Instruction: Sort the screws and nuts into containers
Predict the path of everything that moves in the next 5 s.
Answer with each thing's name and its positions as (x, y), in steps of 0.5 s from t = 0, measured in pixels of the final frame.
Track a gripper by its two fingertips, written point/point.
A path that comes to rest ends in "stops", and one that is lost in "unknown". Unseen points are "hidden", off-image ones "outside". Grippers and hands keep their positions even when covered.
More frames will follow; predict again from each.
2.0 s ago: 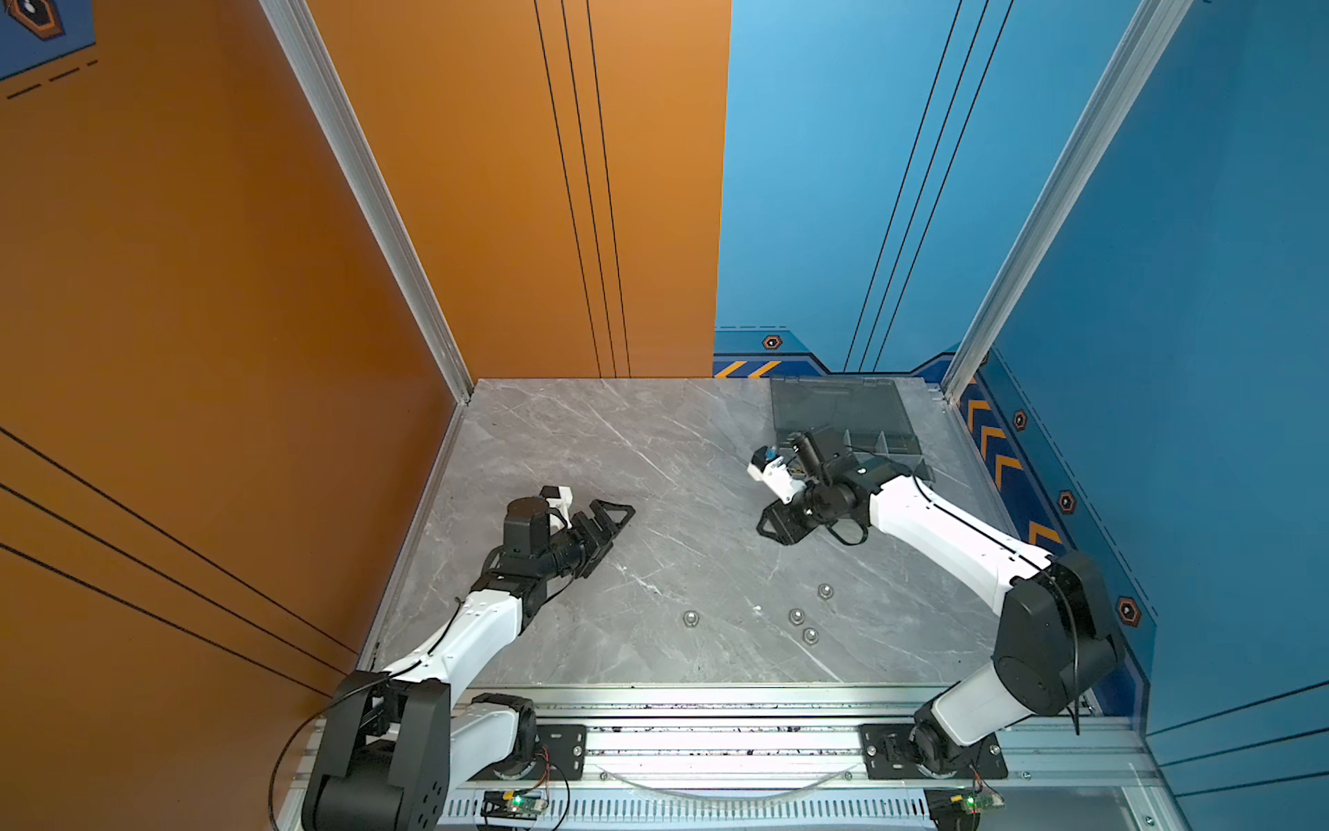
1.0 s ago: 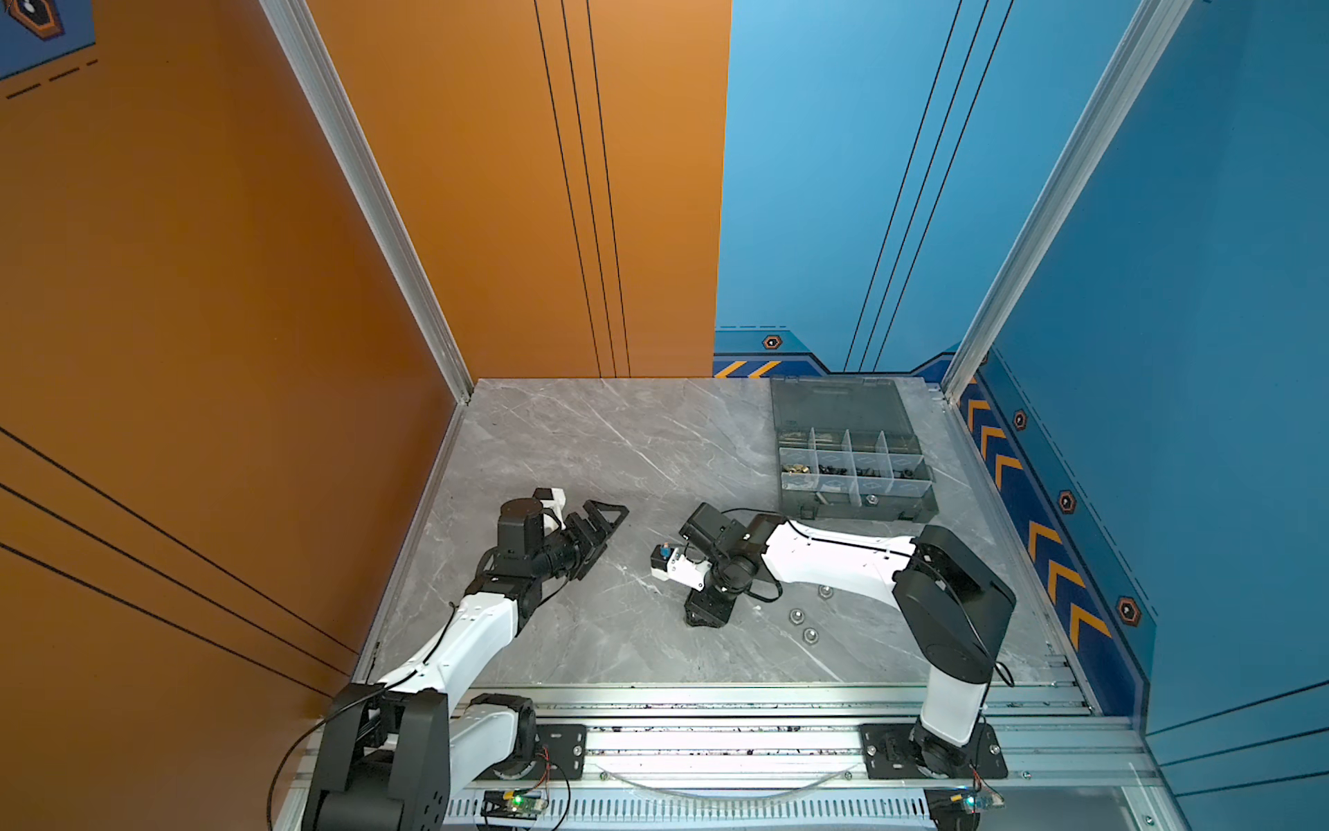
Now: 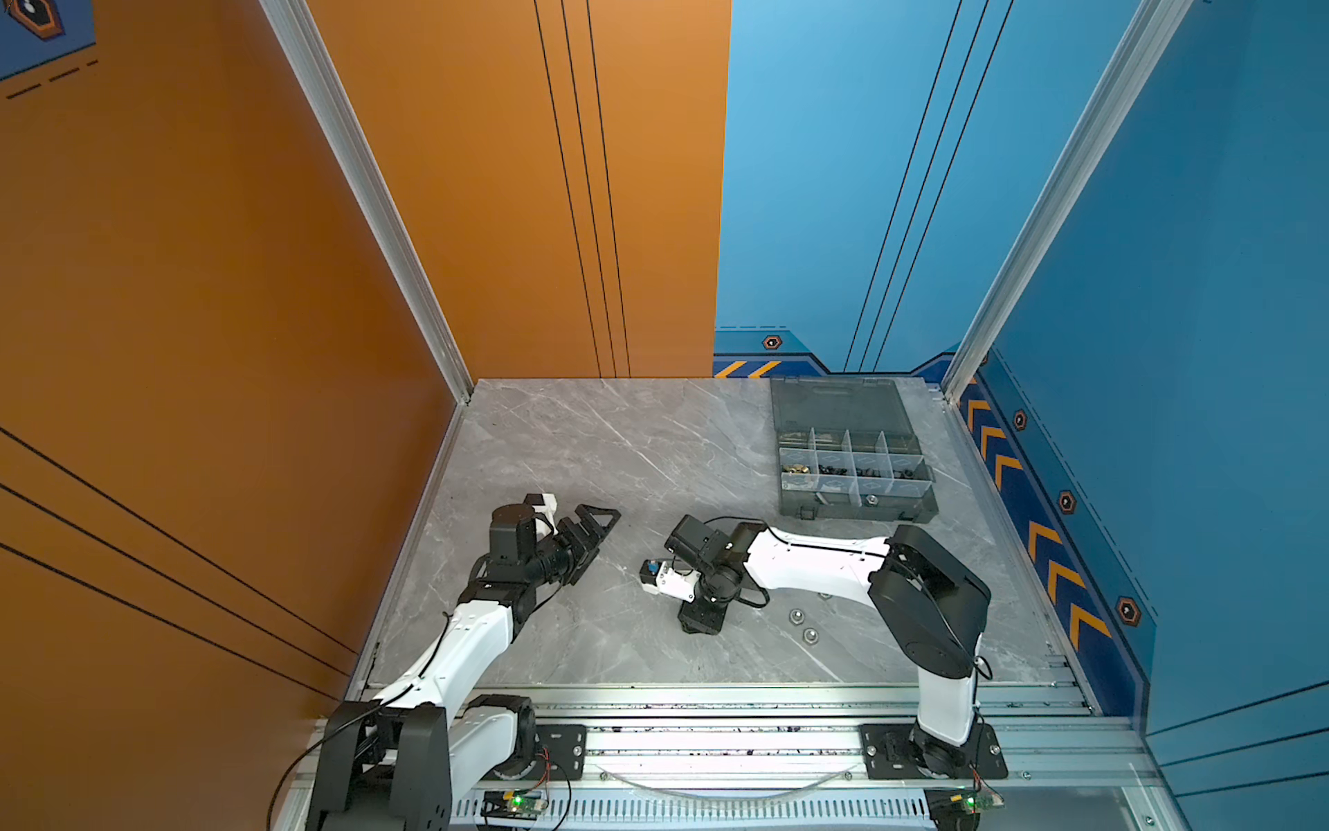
robot's right gripper: (687, 631)/(693, 613) (690, 622)/(693, 615) (733, 544)/(738, 539) (847, 466)/(854, 465) (876, 483)/(883, 484) (869, 489)/(887, 490) (839, 492)/(860, 494) (816, 574)/(838, 575) (814, 592)/(838, 593) stops

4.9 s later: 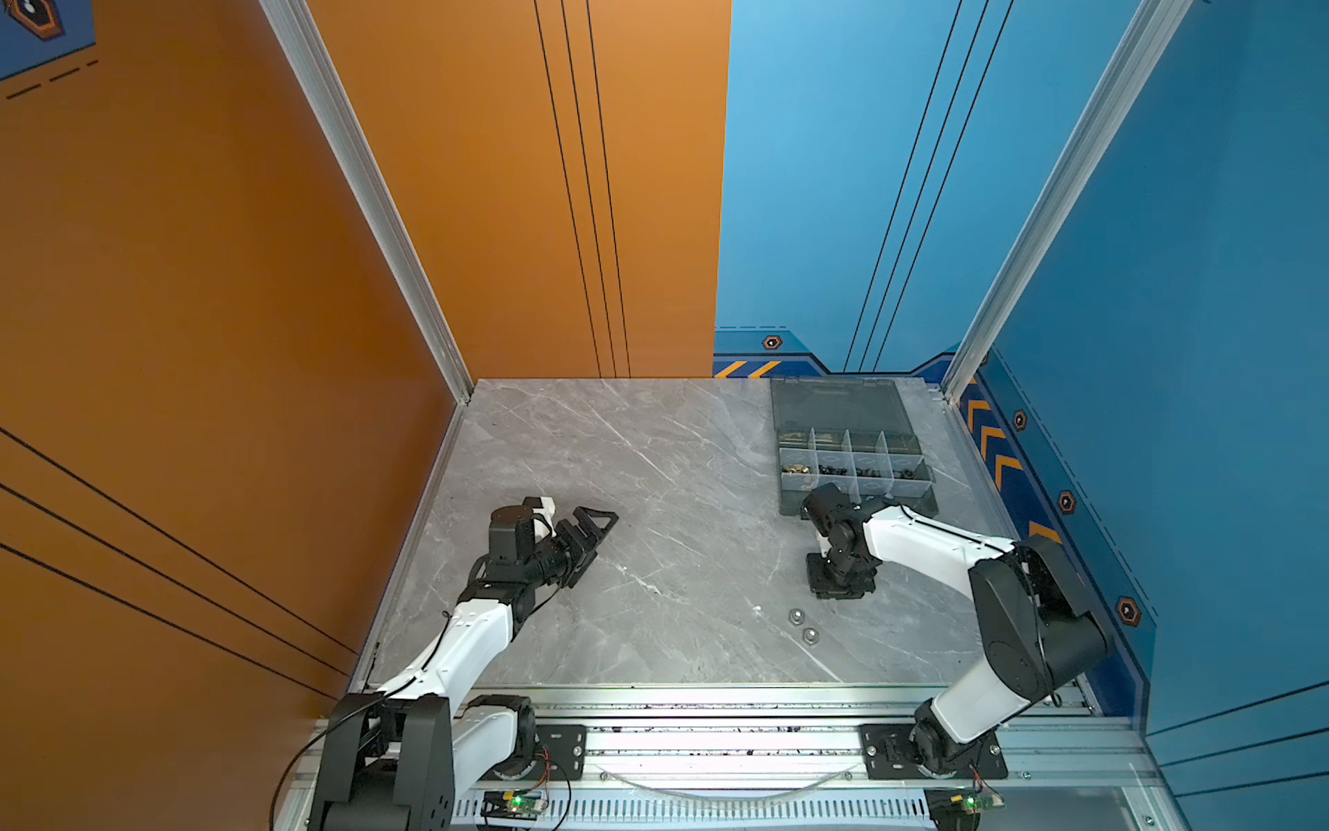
robot's right gripper: (819, 597)/(835, 597) (829, 583)/(838, 584) (883, 503)/(891, 506) (882, 490)/(890, 492) (875, 484)/(892, 489) (850, 490)/(868, 494) (792, 569)/(812, 568) (791, 622)/(815, 620) (785, 616)/(809, 615) (790, 618)/(801, 617) (814, 576)/(824, 578)

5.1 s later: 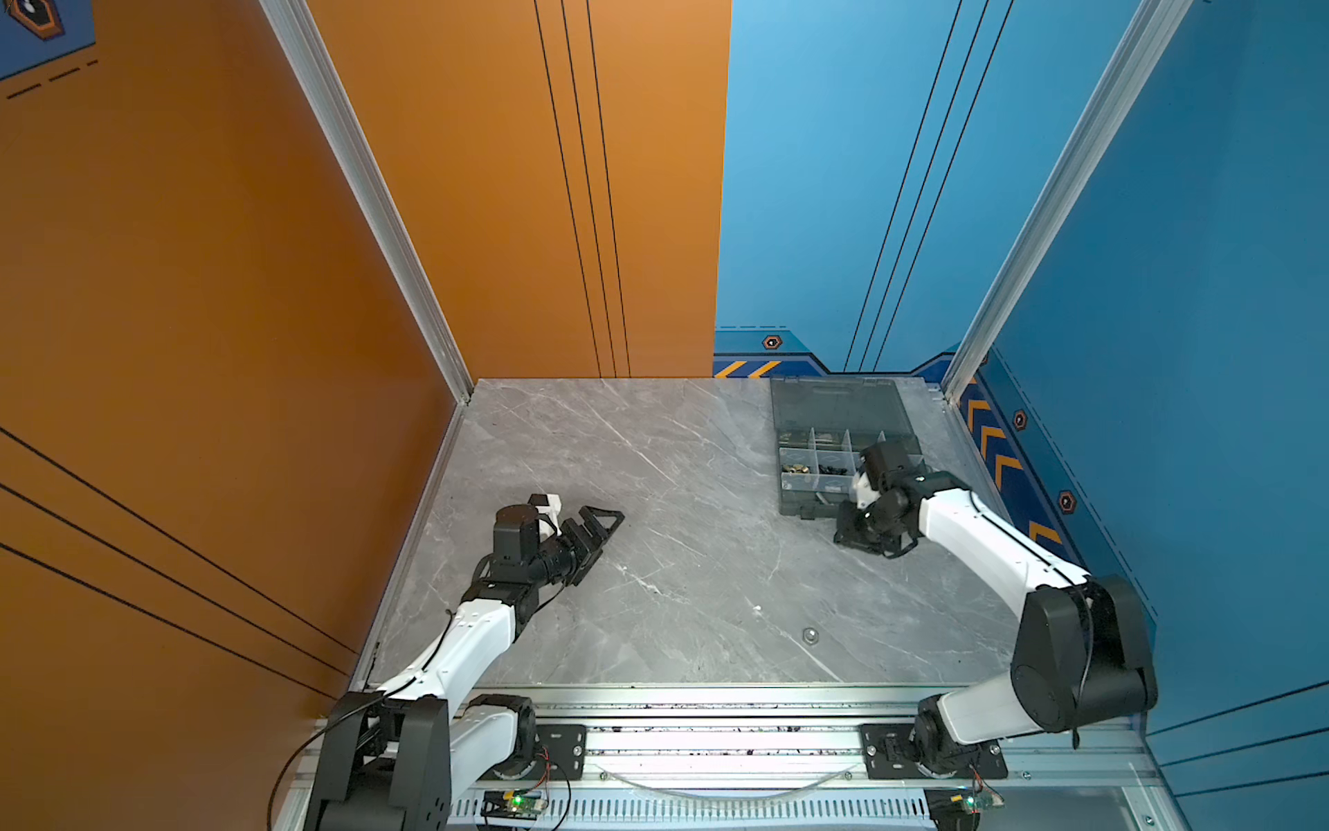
robot's right gripper: (837, 541)/(847, 544) (883, 488)/(892, 492) (875, 477)/(889, 483) (869, 490)/(887, 497) (812, 557)/(834, 560) (802, 627)/(828, 628) (798, 634)/(823, 635) (804, 638)/(821, 639) (813, 605)/(824, 607) (880, 493)/(890, 497) (879, 489)/(888, 492)

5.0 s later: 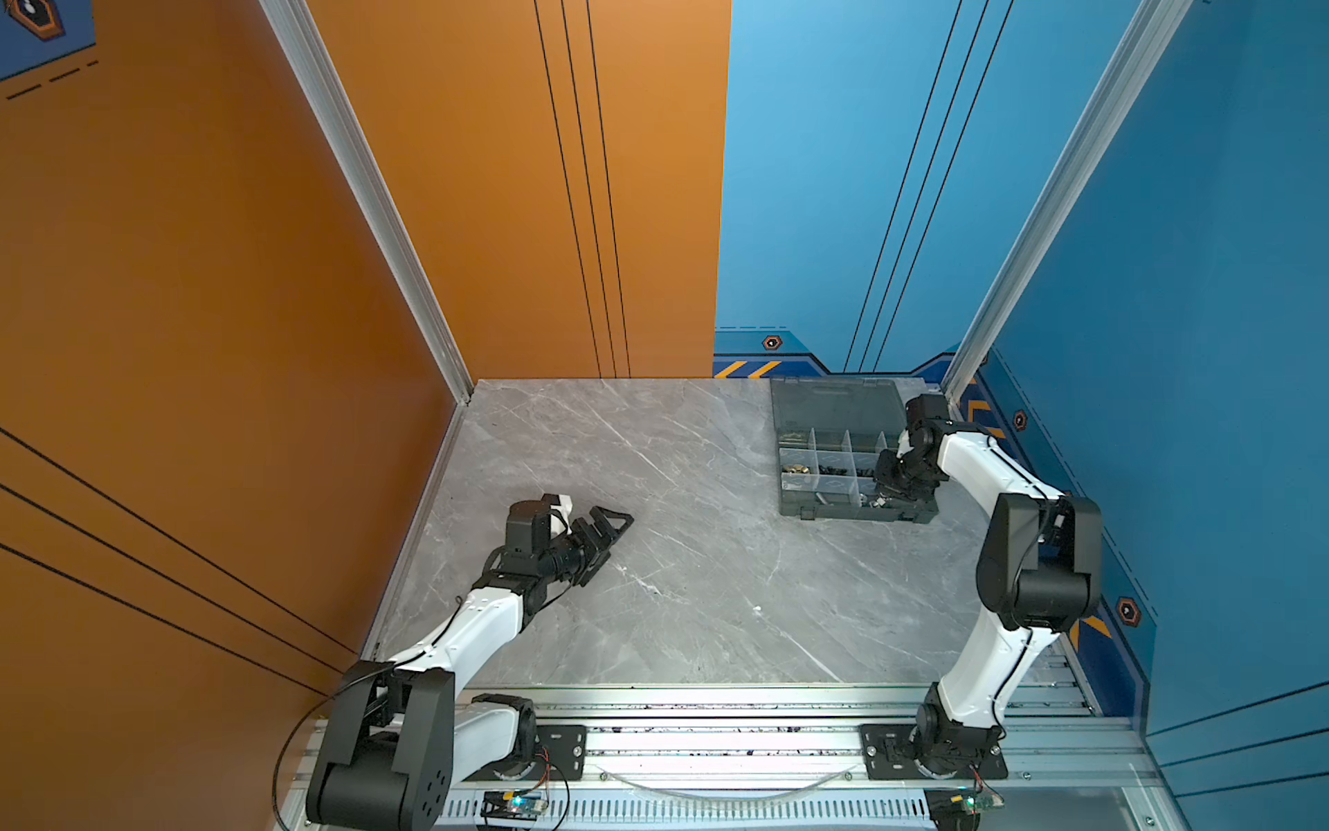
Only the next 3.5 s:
robot's left gripper: (610, 551)/(632, 519) (610, 547)/(633, 514) (599, 514)/(629, 488) (578, 494)/(620, 481) (537, 485)/(589, 485) (522, 488)/(572, 487) stops

